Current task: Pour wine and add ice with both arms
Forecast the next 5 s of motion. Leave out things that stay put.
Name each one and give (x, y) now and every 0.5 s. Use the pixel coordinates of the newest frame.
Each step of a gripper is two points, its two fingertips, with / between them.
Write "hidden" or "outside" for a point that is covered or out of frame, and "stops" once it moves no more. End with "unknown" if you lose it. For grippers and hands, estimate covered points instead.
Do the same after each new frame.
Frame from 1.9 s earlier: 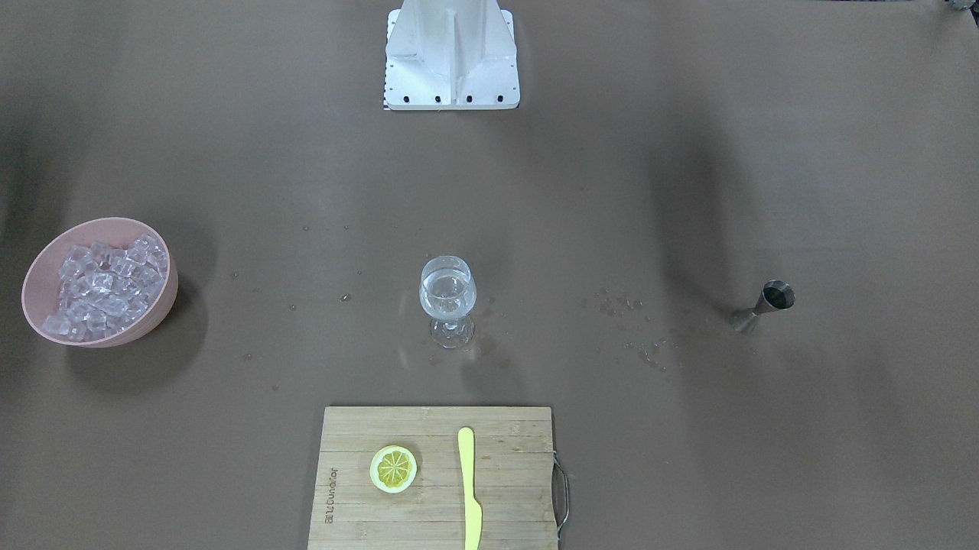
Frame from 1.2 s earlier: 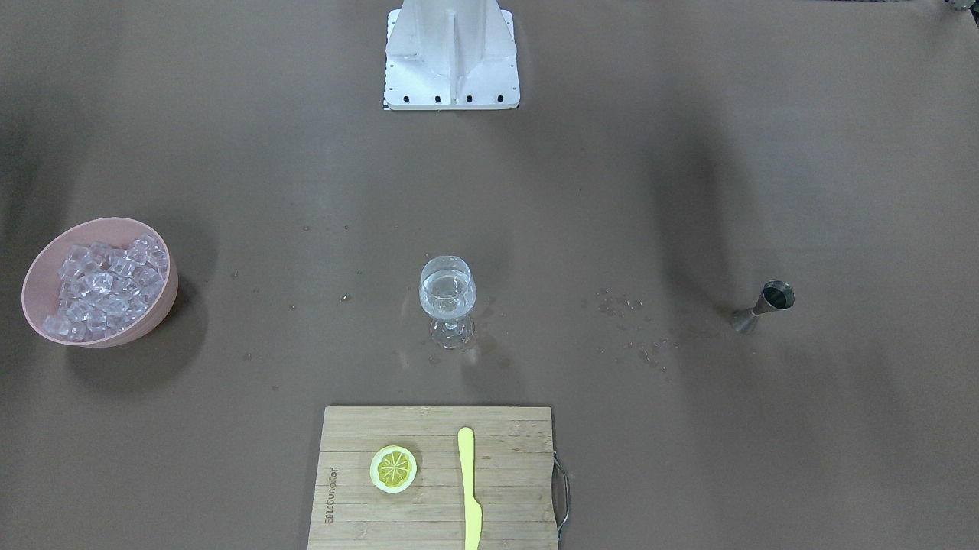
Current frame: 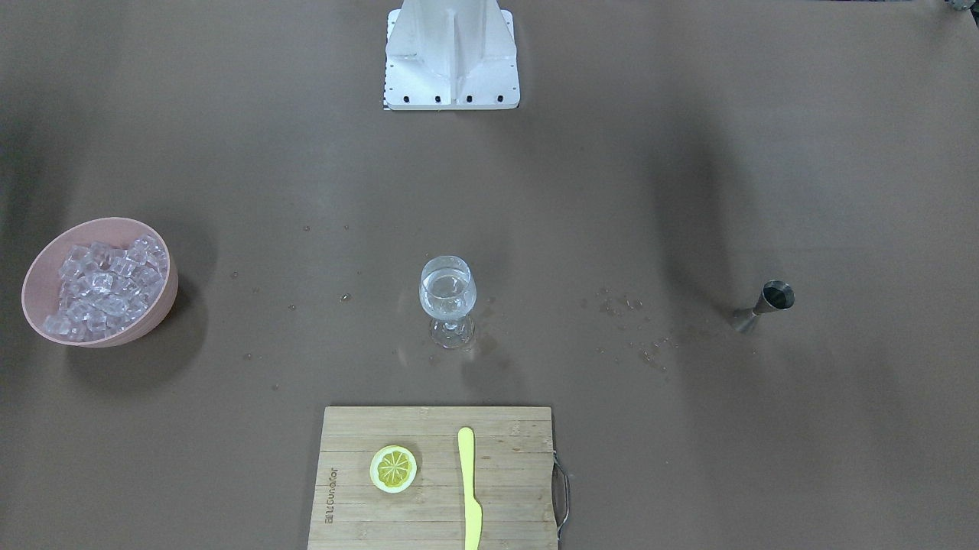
robot's left gripper: outside outside outside (977, 212)/(914, 213) (854, 206)/(795, 217) (780, 213)/(725, 229) (769, 230)/(722, 252) (761, 259)/(717, 283) (765, 274)/(723, 299) (773, 281)/(733, 307) (778, 286)/(741, 313)

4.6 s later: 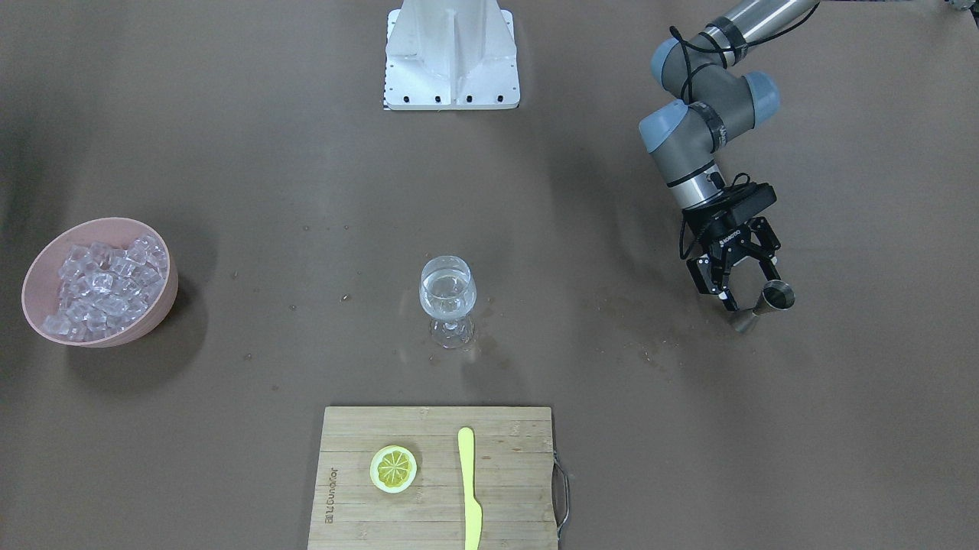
steel jigger: (763, 306) (763, 306) (763, 306) (763, 306) (763, 306) (765, 306) (768, 306) (767, 284) (754, 271) (707, 260) (652, 250)
robot's left gripper: (775, 282)/(736, 309) (779, 288)/(743, 314) (785, 292)/(751, 317) (785, 299)/(751, 325) (778, 309)/(753, 327) (779, 312)/(759, 327) (778, 318)/(769, 325) (774, 303)/(763, 310) (757, 291)/(745, 297) (728, 289)/(713, 295) (688, 281)/(671, 285)

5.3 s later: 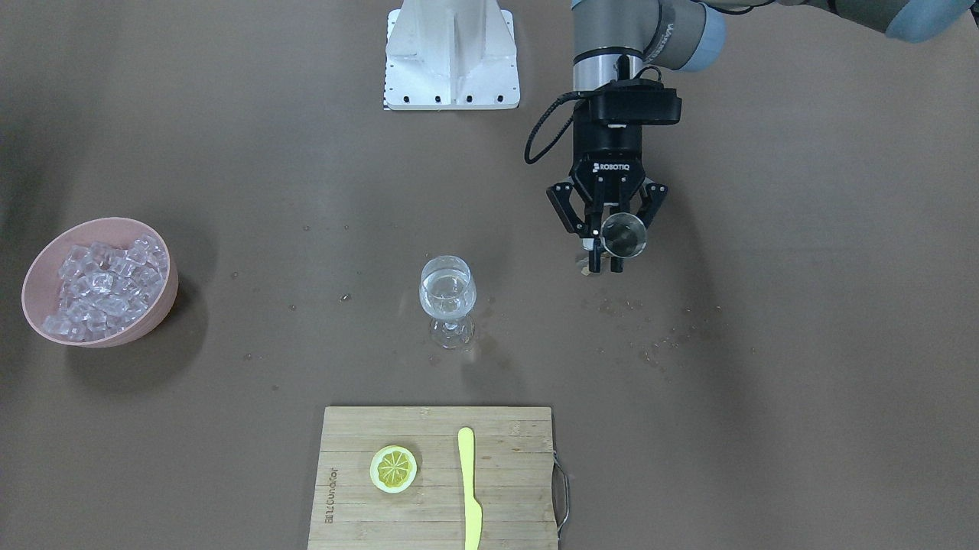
steel jigger: (615, 243) (538, 214) (502, 206) (491, 211) (489, 212) (492, 212) (494, 214) (497, 216) (500, 219) (503, 224) (506, 231)
robot's left gripper: (615, 272)/(597, 272) (521, 238)/(505, 231) (498, 232)/(483, 225) (501, 238)/(486, 232) (506, 236)/(492, 230) (507, 229)/(494, 224) (510, 233)/(497, 228) (518, 234)/(506, 228) (517, 236)/(506, 229) (528, 246)/(518, 240) (530, 263)/(522, 258)

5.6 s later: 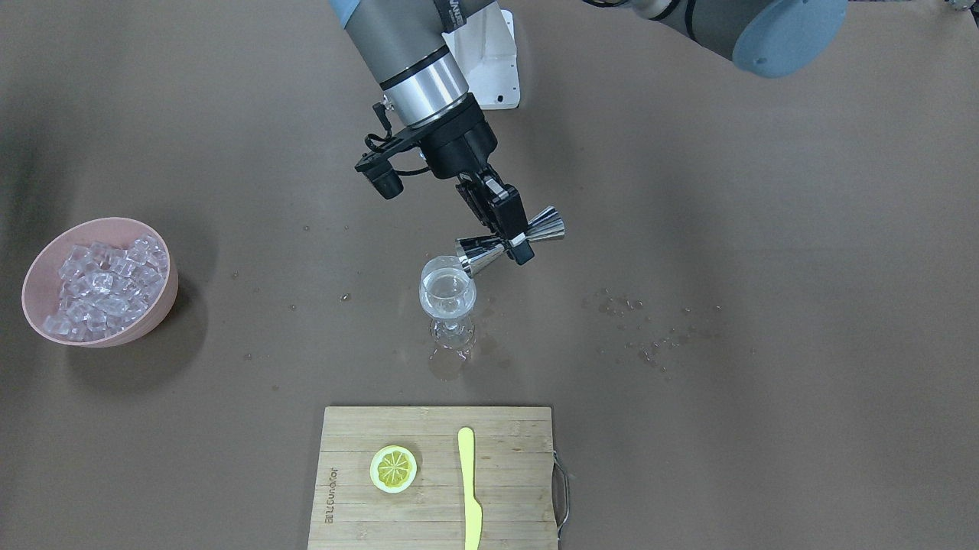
steel jigger: (509, 240) (516, 225) (542, 223) (604, 246) (664, 268) (717, 290) (770, 312) (801, 323) (802, 321) (803, 318) (791, 314)
robot's left gripper: (528, 259)/(521, 255) (537, 242)/(530, 238) (547, 234)/(537, 230) (603, 262)/(587, 259) (689, 293)/(669, 291) (763, 322)/(742, 322) (777, 342)/(760, 341) (811, 340)/(797, 341) (810, 333)/(796, 335) (805, 338)/(791, 341) (791, 333)/(778, 337)

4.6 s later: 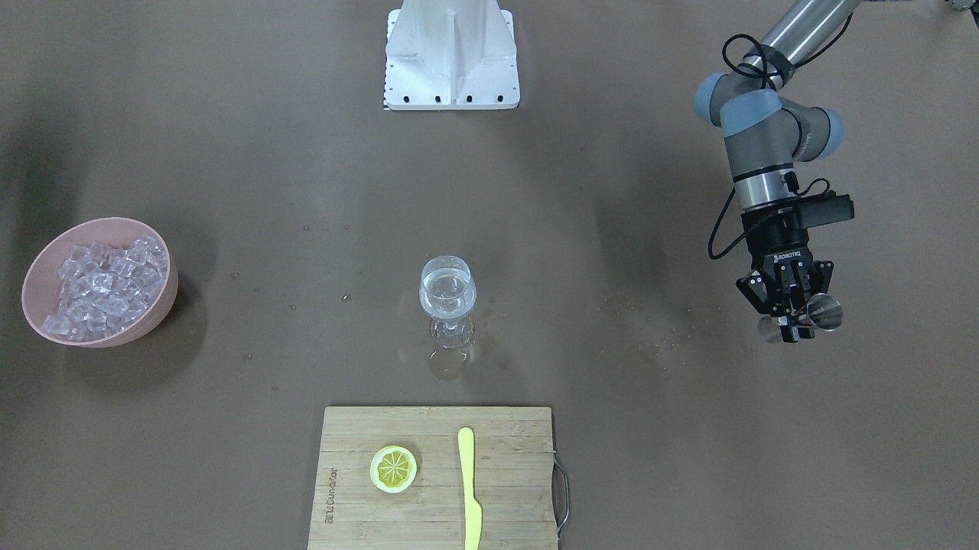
steel jigger: (803, 318) (786, 312) (777, 311) (771, 312) (766, 315) (761, 318) stops
robot's left gripper: (802, 338)/(788, 341) (788, 331)/(775, 334) (780, 330)/(767, 333) (774, 332)/(761, 335) (773, 333)/(760, 336) (770, 332)/(758, 335) (777, 328)/(748, 336) (782, 324)/(741, 334) (793, 310)/(740, 323) (802, 282)/(749, 293) (779, 266)/(726, 273)

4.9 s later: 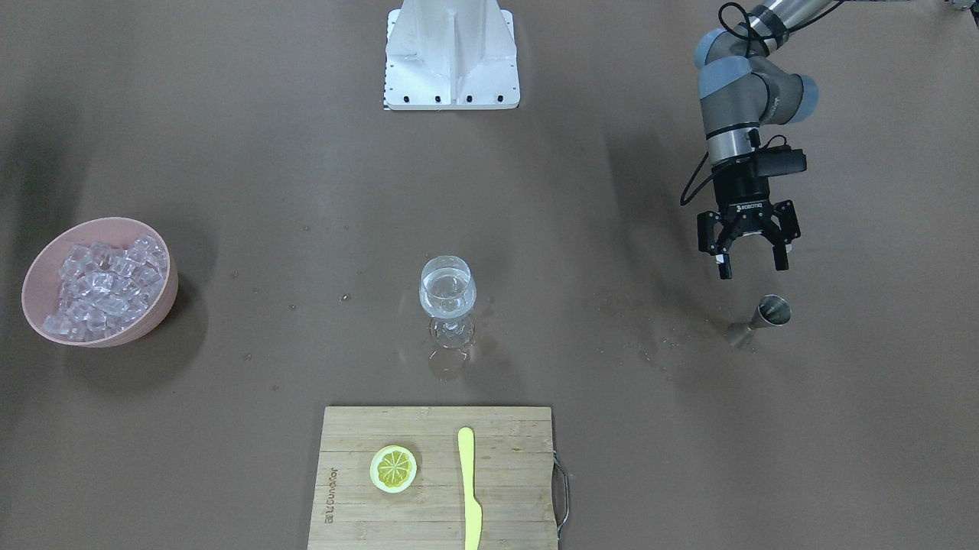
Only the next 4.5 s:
robot's left gripper: (783, 270)/(730, 279) (779, 220)/(723, 224) (821, 211)/(754, 216) (949, 244)/(863, 244) outside outside outside stops
robot's right gripper: outside outside outside (51, 238)/outside (108, 249)/(38, 261) (114, 264)/(44, 273) (125, 295)/(60, 302) (125, 292)/(62, 300) (140, 271)/(78, 278) (141, 270)/(82, 276)

